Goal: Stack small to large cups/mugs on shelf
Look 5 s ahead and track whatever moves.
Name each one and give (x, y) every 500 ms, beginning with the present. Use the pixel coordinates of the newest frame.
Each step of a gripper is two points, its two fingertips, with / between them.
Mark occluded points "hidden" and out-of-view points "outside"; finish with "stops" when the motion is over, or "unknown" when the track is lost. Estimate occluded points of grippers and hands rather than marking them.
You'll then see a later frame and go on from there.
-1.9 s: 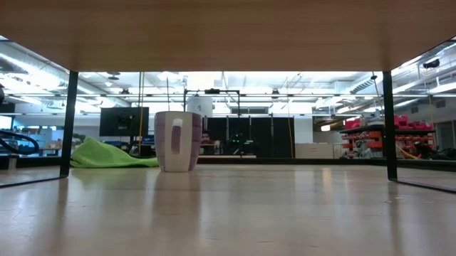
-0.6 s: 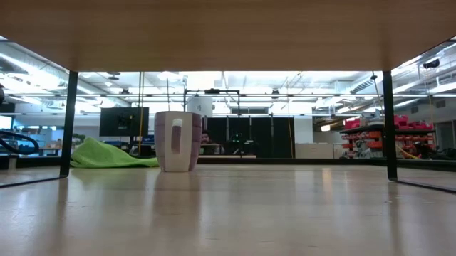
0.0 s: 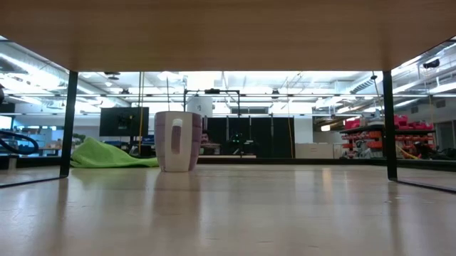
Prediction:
purple and white mug: (178, 142) (178, 142) (178, 142) (178, 142) (178, 142) (182, 141) (216, 127) (245, 128) (262, 126) (270, 126) (272, 132)
left gripper: (108, 74)/(117, 74) (146, 95)/(153, 92) (161, 112)/(170, 109) (161, 115)/(170, 114) (157, 127)/(166, 125) (165, 127)/(169, 127) (195, 117)/(199, 116) (224, 116)/(227, 115) (241, 117)/(244, 115) (247, 118)/(251, 116) (249, 123)/(255, 121)

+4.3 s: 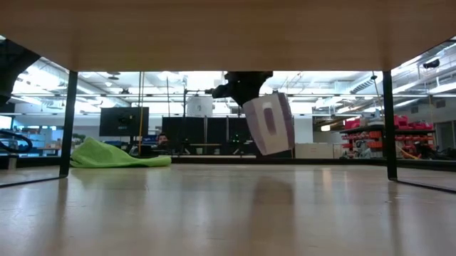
purple and white mug: (269, 124) (271, 130) (274, 136) (276, 142) stops
left gripper: (247, 116)/(250, 114) (248, 121)/(253, 119) (249, 125)/(257, 124) (251, 130)/(260, 129) (251, 125)/(261, 124) (234, 90)/(241, 88) outside outside (111, 91)/(115, 90) (108, 103)/(112, 102) (112, 107)/(116, 106)
right gripper: outside outside outside outside outside outside outside outside (294, 76)/(297, 76) (287, 96)/(290, 96) (283, 114)/(286, 115)

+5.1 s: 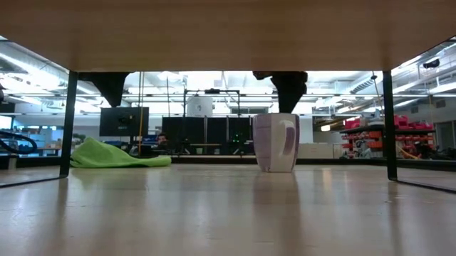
purple and white mug: (276, 142) (276, 142) (277, 142) (277, 142) (285, 121) hidden hidden hidden hidden hidden hidden
right gripper: (283, 117)/(286, 118) (283, 121)/(286, 121) (282, 124)/(285, 125) (282, 127)/(285, 127) (287, 106)/(290, 106) outside outside outside outside outside outside

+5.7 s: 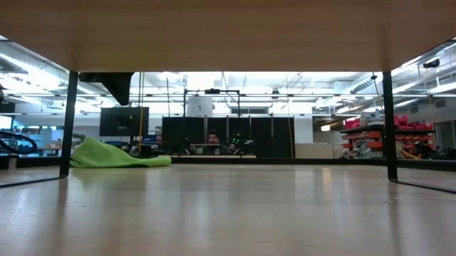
left gripper: (122, 106)/(126, 105) (122, 106)/(126, 105) (123, 106)/(127, 105) (124, 106)/(128, 105) (133, 104)/(137, 102) (133, 104)/(137, 102) (133, 104)/(137, 102) (133, 104)/(137, 102) (133, 104)/(137, 102) outside outside

